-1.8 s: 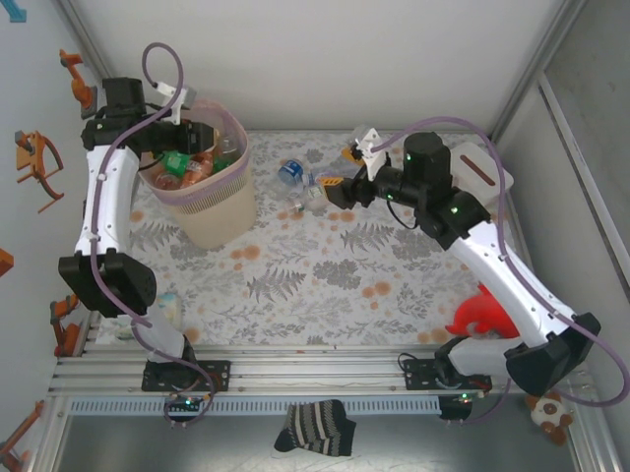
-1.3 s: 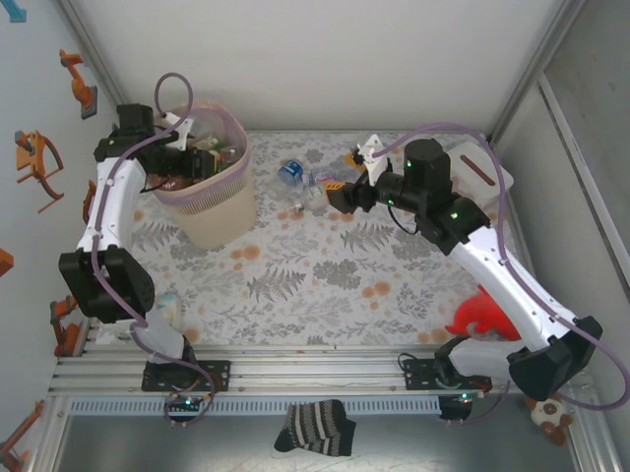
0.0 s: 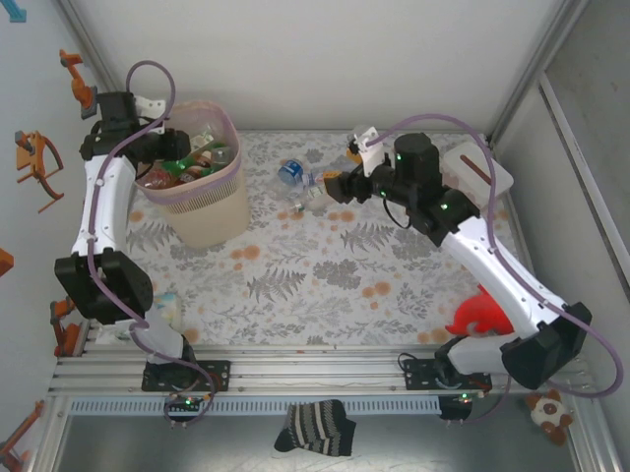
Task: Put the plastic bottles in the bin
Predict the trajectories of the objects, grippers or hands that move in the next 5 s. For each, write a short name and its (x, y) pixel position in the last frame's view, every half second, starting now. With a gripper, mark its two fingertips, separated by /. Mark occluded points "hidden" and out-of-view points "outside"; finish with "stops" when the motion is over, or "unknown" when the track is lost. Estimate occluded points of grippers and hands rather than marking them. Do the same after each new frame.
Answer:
clear bottle with white label: (314, 198) (314, 198) (314, 198) (314, 198) (314, 199) (315, 201) (313, 192) (316, 160) (317, 152) (317, 153) (300, 157)
robot's left gripper: (177, 144)/(187, 144) (177, 129)/(187, 129) (187, 139)/(196, 139) (188, 140)/(197, 140) (190, 140)/(199, 140) (196, 146)/(205, 145) (211, 135)/(224, 134) (256, 135)/(270, 135) (301, 137)/(314, 138) (311, 134)/(318, 135) (289, 129)/(297, 130)
robot's right gripper: (324, 175)/(346, 156) (318, 162)/(342, 162) (309, 199)/(320, 180) (319, 209)/(315, 186) (318, 212)/(314, 189) (321, 218)/(318, 202) (320, 208)/(322, 191) (316, 181)/(326, 164) (314, 167)/(326, 151) (310, 173)/(321, 157) (306, 172)/(321, 151)

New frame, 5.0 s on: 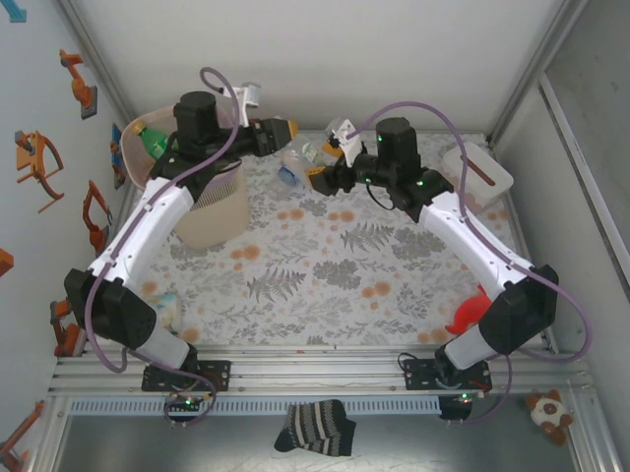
clear bottle with white label: (300, 157) (220, 131) (198, 143) (180, 154) stops
robot's left gripper: (288, 128)/(296, 129) (187, 105)/(198, 103) (139, 128)/(148, 121) (154, 136)/(161, 128) (123, 137)/(143, 121) (167, 131)/(173, 128) (180, 138)/(184, 136) (178, 137)/(182, 134) (172, 133)/(177, 130) (174, 137)/(178, 135) (176, 140)/(180, 137)
robot's right gripper: (306, 172)/(322, 151) (313, 169)/(329, 146) (313, 175)/(330, 152) (315, 181)/(331, 158) (318, 184)/(333, 161) (317, 185)/(332, 162) (316, 184)/(333, 161) (314, 162)/(335, 150) (330, 146)/(352, 156) (341, 152)/(357, 169) (346, 169)/(358, 187)

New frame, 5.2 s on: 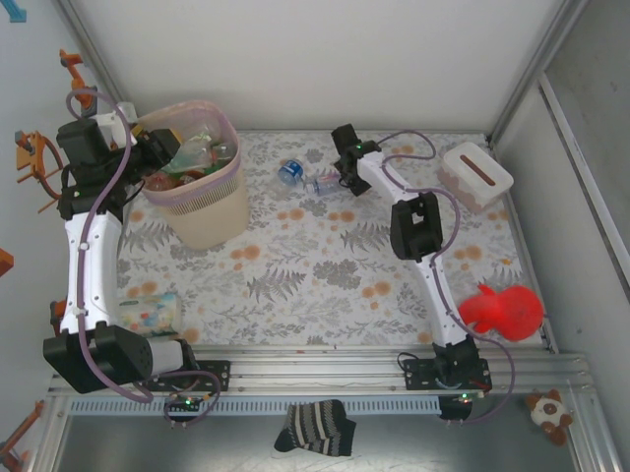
clear bottle with purple label: (334, 181) (344, 193) (345, 180) (343, 161) (341, 143) (335, 142) (336, 142) (270, 112) (193, 101) (175, 110) (173, 116)
robot's left gripper: (175, 139)/(180, 137) (185, 141)/(192, 138) (232, 141)/(243, 140) (275, 143)/(288, 151) (320, 154)/(324, 170) (346, 161)/(346, 173) (347, 162)/(347, 172) (296, 138)/(301, 146) (195, 115)/(211, 123) (161, 116)/(179, 129) (149, 112)/(164, 130)
robot's right gripper: (347, 171)/(358, 187) (354, 180)/(364, 191) (356, 142)/(370, 149) (333, 128)/(345, 128) (328, 114)/(337, 110) (323, 113)/(331, 108) (321, 116)/(334, 107) (339, 122)/(363, 109) (336, 129)/(361, 117) (331, 123)/(355, 111) (332, 125)/(356, 114)

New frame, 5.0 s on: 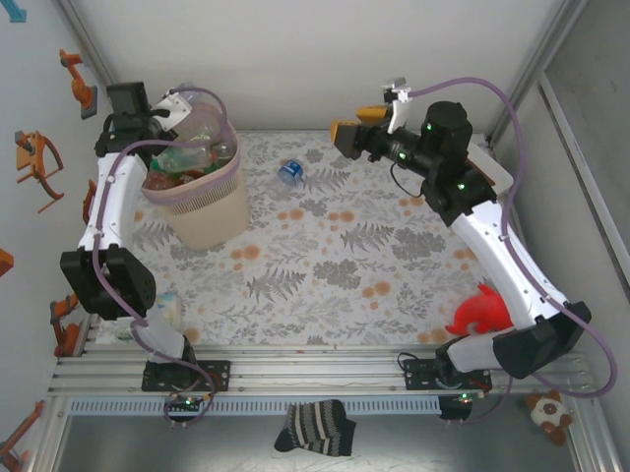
clear bottle with purple label: (173, 116) (174, 113) (179, 117) (182, 121) (181, 127) (181, 129) (181, 129) (181, 129) (176, 129) (178, 133) (181, 137)
robot's left gripper: (149, 112)/(164, 130) (147, 106)/(167, 130) (150, 122)/(165, 138) (124, 127)/(141, 142) (156, 87)/(179, 99) (191, 64)/(222, 77) (179, 67)/(207, 80) (178, 85)/(200, 97) (146, 92)/(163, 98) (169, 117)/(181, 120) (174, 128)/(187, 132)
robot's right gripper: (332, 125)/(356, 114) (333, 126)/(357, 116) (334, 125)/(357, 116) (331, 124)/(354, 115) (332, 123)/(354, 115) (335, 129)/(358, 121) (336, 130)/(359, 122) (337, 132)/(359, 125) stops

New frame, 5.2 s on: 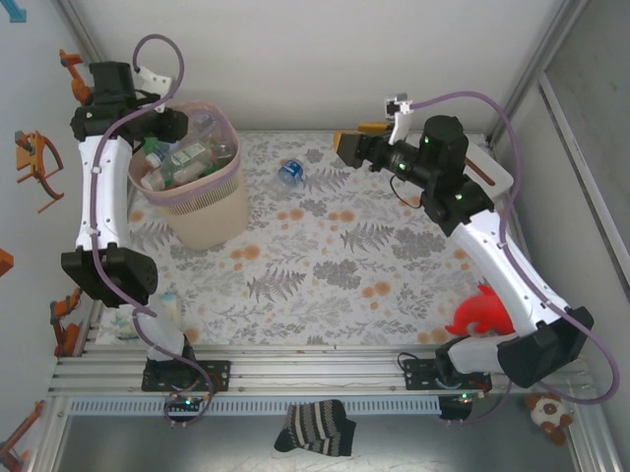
bottle with blue label: (288, 176) (288, 176) (288, 176) (288, 176) (288, 176) (288, 176) (290, 151) (293, 114) (228, 88) (135, 93) (105, 113)
robot's left gripper: (171, 120)/(184, 124) (190, 113)/(204, 118) (265, 124)/(284, 132) (296, 150)/(315, 160) (273, 147)/(298, 160) (280, 168)/(302, 178) (289, 174)/(304, 180) (287, 117)/(303, 123) (222, 88)/(240, 94) (108, 98)/(129, 96) (104, 113)/(123, 111)
robot's right gripper: (336, 135)/(358, 129) (336, 137)/(360, 132) (346, 140)/(372, 136) (369, 145)/(399, 140) (373, 153)/(403, 149) (373, 153)/(402, 149) (372, 152)/(402, 148) (371, 151)/(401, 147) (364, 150)/(392, 147) (360, 147)/(387, 144) (360, 147)/(387, 144)

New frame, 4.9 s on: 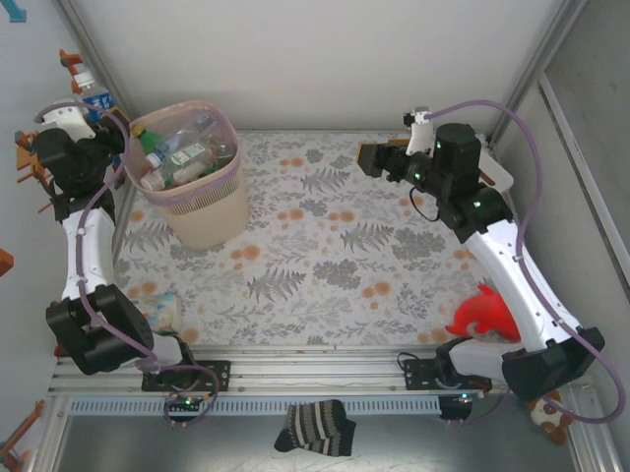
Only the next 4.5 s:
bottle with blue label: (100, 111) (123, 120) (132, 118) (146, 120) (160, 115) (164, 115) (162, 120) stops
robot's left gripper: (100, 115)/(119, 111) (123, 123)/(139, 122) (120, 125)/(144, 124) (130, 121)/(145, 122) (145, 113)/(163, 118) (150, 114)/(172, 122) (147, 100)/(176, 107) (143, 111)/(170, 113) (151, 119)/(171, 125) (149, 122)/(169, 130)

